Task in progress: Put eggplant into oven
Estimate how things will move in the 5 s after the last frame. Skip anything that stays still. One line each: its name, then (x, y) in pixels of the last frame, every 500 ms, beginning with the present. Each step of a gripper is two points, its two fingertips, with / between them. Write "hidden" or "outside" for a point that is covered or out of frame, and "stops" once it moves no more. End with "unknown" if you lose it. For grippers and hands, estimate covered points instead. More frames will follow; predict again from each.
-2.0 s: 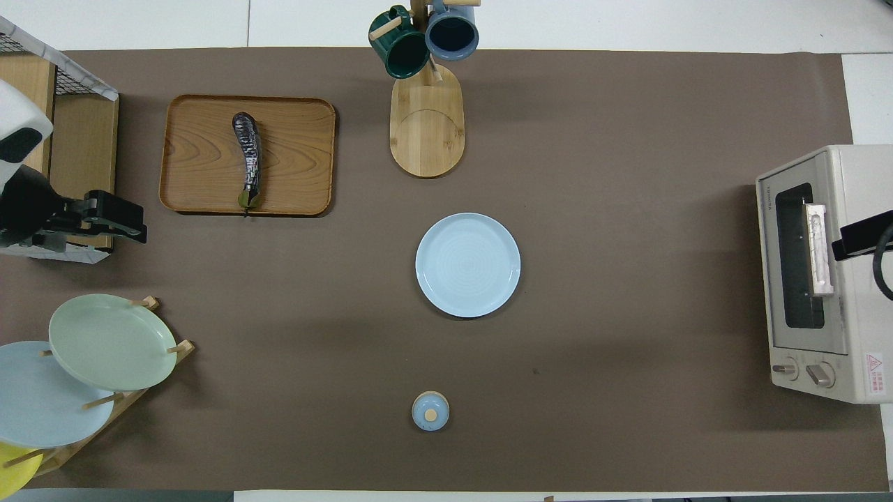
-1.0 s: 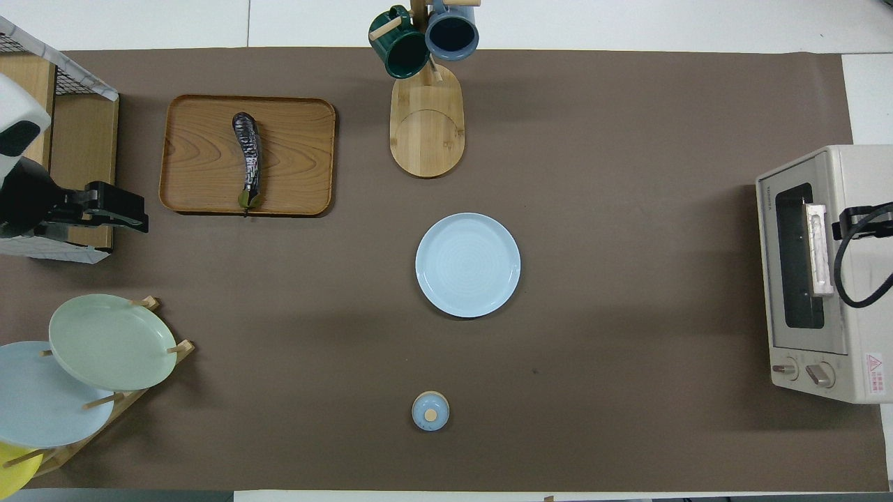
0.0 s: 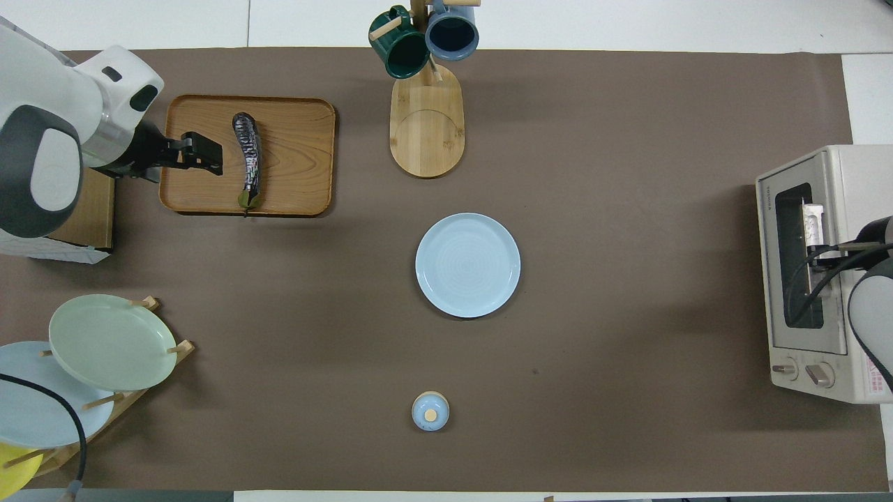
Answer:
purple eggplant: (250, 162) (250, 162) (250, 162) (250, 162) (252, 162) (293, 177) (416, 244) (472, 276) (477, 277) (476, 276) hidden
toaster oven door: (802, 254) (769, 255) (748, 259) (726, 262) stops
robot's left gripper: (214, 165)/(155, 173) (247, 152)/(198, 159) (270, 159)/(223, 160) (265, 165)/(234, 165) (256, 157)/(243, 158) (297, 175)/(283, 177) (419, 231)/(405, 234) (484, 280)/(471, 282) (478, 258)/(443, 264) (346, 191)/(292, 202) (235, 174)/(175, 182)
robot's right gripper: (820, 262)/(819, 262) (763, 263)/(762, 263) (690, 263)/(689, 263) (670, 265)/(670, 265) (666, 264)/(665, 264) (650, 268)/(650, 268) (644, 264)/(644, 264) (627, 261)/(613, 259) (618, 262)/(604, 261) (572, 248)/(555, 246) (436, 249)/(412, 248)

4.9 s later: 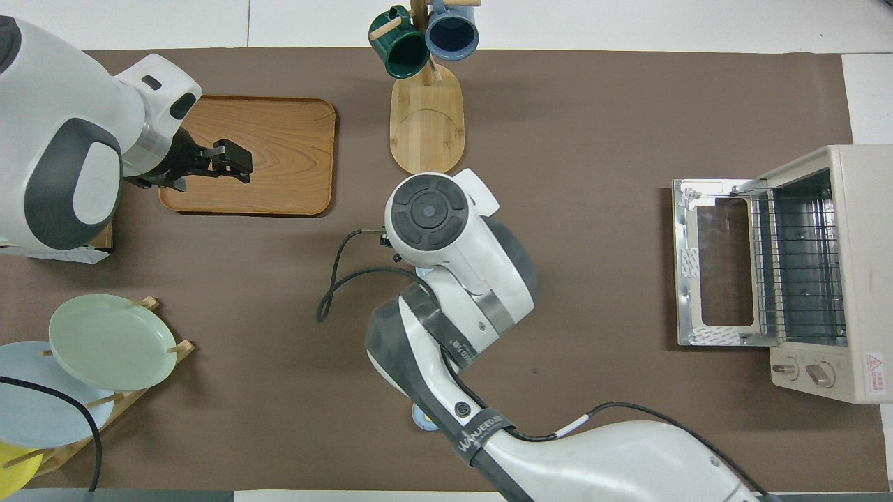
light blue plate: (467, 265) (467, 265) (467, 265) (493, 275) hidden hidden (802, 265) hidden hidden (846, 272) (846, 272)
robot's left gripper: (241, 173)/(183, 182) (189, 186)/(122, 193) (177, 230)/(106, 237) (169, 232)/(99, 239) (160, 226)/(87, 234) (160, 227)/(87, 235) (155, 228)/(82, 236) (158, 231)/(85, 239) stops
robot's right gripper: (446, 245)/(422, 243) (436, 267)/(414, 265) (434, 277)/(412, 276) (441, 281)/(439, 281) (548, 259)/(547, 259) (730, 266)/(728, 266) (752, 272)/(750, 272) (739, 268)/(727, 270) (677, 249)/(676, 249) (666, 259)/(665, 259) (667, 262)/(667, 262)

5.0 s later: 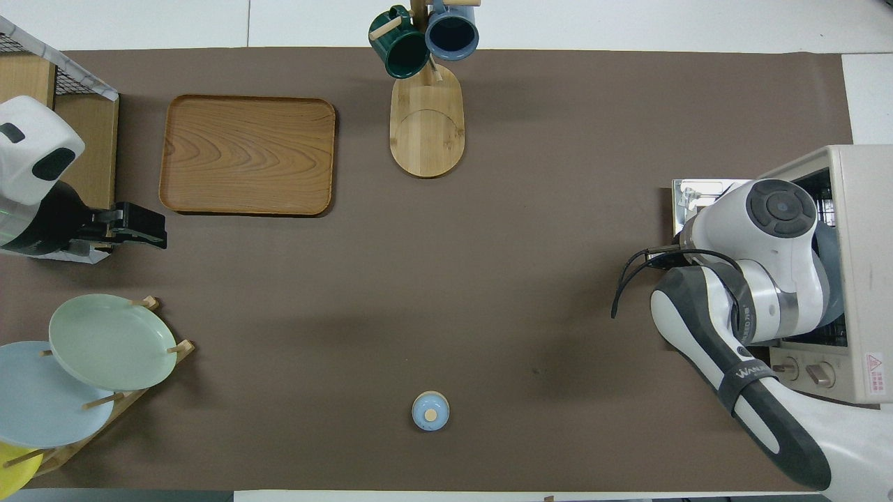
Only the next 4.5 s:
toaster oven door: (724, 262) (728, 261) (760, 257) (798, 254) stops
robot's right gripper: (667, 262)/(667, 262) (686, 262)/(686, 262) (788, 256)/(787, 257) (873, 251)/(872, 251) (873, 240)/(848, 245) outside/(832, 249) outside/(832, 246) outside/(827, 240) outside/(818, 226) outside/(818, 226)

